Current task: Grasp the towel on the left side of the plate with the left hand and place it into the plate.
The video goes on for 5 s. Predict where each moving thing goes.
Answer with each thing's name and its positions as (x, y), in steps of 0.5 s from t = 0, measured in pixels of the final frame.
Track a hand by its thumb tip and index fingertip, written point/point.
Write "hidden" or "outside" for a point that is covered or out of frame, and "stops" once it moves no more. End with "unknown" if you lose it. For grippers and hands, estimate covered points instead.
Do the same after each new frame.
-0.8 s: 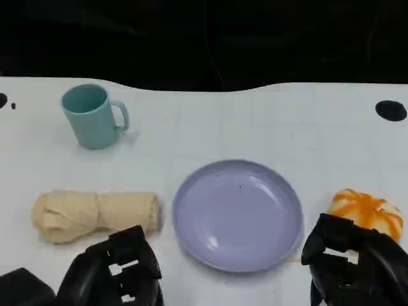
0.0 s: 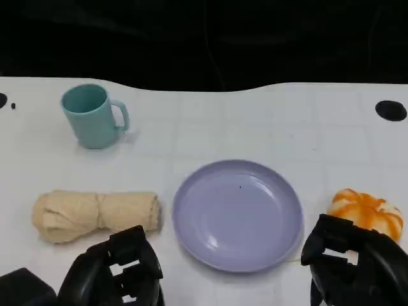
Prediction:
rolled beige towel: (96, 215) (96, 215) (96, 215) (96, 215) (96, 215) (94, 212) (88, 210) (90, 204) (113, 179) (168, 172) (209, 183)
left black robot hand: (157, 290)/(159, 275) (170, 288)/(174, 245) (162, 278)/(154, 199) (133, 255)/(135, 173) (113, 239)/(122, 176) (104, 233)/(112, 194) (105, 227)/(108, 193) (108, 222)/(110, 177) (128, 199)/(133, 148) (177, 195)/(188, 142) (210, 204)/(229, 155)
right black robot hand: (314, 304)/(303, 263) (314, 304)/(303, 263) (309, 305)/(298, 264) (307, 304)/(296, 260) stops

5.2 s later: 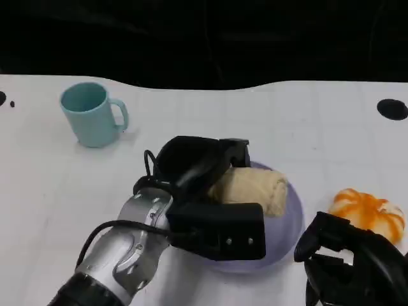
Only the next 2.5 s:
rolled beige towel: (224, 188) (233, 207) stops
left black robot hand: (221, 208)/(244, 162) (224, 217)/(255, 159) (231, 215)/(258, 142) (192, 235)/(221, 151) (155, 277)/(183, 198) (135, 300)/(172, 263)

